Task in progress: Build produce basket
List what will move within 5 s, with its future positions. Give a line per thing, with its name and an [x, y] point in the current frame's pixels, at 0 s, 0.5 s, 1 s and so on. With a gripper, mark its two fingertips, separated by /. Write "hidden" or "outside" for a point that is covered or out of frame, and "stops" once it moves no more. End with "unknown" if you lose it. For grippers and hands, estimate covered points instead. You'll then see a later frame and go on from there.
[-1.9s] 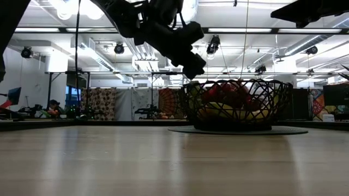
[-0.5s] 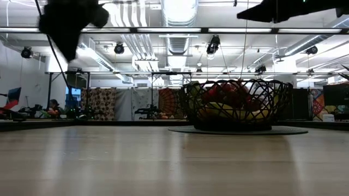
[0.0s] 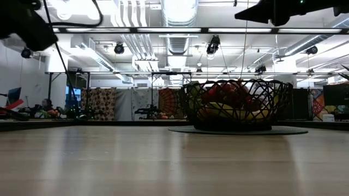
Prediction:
dark round fruit: hidden hidden hidden hidden hidden [111, 52] [139, 49] [169, 40] [170, 41] [168, 49] [171, 42]
robot's left gripper: outside outside outside outside outside [41, 69]/[45, 58] [147, 53]/[145, 51] [171, 36]/[172, 35] [169, 36]/[172, 35] [167, 45]/[167, 49] [170, 36]/[169, 43]
robot's right gripper: [235, 16]/[235, 16] [233, 14]/[233, 14] [233, 15]/[233, 15] [233, 15]/[233, 15] [233, 15]/[233, 15] [232, 16]/[232, 16] [225, 19]/[225, 19] [211, 28]/[211, 28] [192, 21]/[189, 27] [186, 21]/[185, 41] [185, 18]/[183, 39]

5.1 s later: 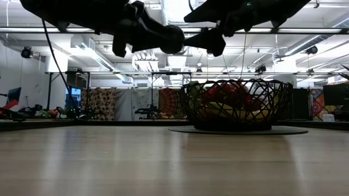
dark round fruit: [172, 40] [175, 27] [175, 27] [175, 26] [177, 28] [193, 40] [223, 58] [249, 77] [255, 98] [251, 101] [251, 101]
robot's left gripper: [171, 33]/[171, 41] [173, 21]/[174, 28] [172, 19]/[174, 26] [171, 20]/[174, 26] [168, 23]/[173, 32] [165, 21]/[172, 28] [163, 22]/[170, 29] [163, 21]/[170, 29] [162, 24]/[169, 32] [142, 29]/[140, 31] [108, 43]/[95, 37]
robot's right gripper: [184, 20]/[183, 41] [174, 11]/[174, 36] [160, 15]/[163, 38] [160, 16]/[161, 36] [162, 22]/[164, 40] [178, 40]/[181, 55] [204, 60]/[209, 68] [244, 84]/[250, 86] [250, 90]/[258, 92] [237, 67]/[243, 70] [223, 39]/[219, 44]

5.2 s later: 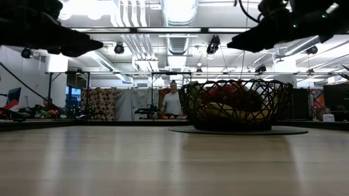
robot's left gripper: [101, 43]/[89, 37] [92, 45]/[80, 38] [90, 45]/[79, 38] [90, 45]/[79, 38] [90, 46]/[79, 38] [91, 49]/[84, 44] stops
robot's right gripper: [231, 39]/[227, 44] [251, 36]/[245, 43] [262, 33]/[255, 40] [267, 34]/[260, 41] [274, 33]/[266, 40] [273, 46]/[265, 51] stops

